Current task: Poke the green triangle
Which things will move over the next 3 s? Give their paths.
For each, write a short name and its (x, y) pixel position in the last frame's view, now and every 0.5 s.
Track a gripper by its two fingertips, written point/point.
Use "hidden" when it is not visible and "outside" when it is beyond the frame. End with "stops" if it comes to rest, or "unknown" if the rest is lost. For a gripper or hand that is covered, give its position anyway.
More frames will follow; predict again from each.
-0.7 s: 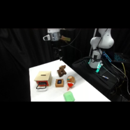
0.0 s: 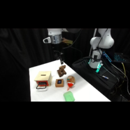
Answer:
black robot gripper: (62, 64)/(63, 62) (62, 72)/(63, 69) (62, 80)/(63, 77) (63, 88)/(64, 86) (67, 95)/(67, 94) (68, 97)/(69, 96) (68, 94)/(68, 93)

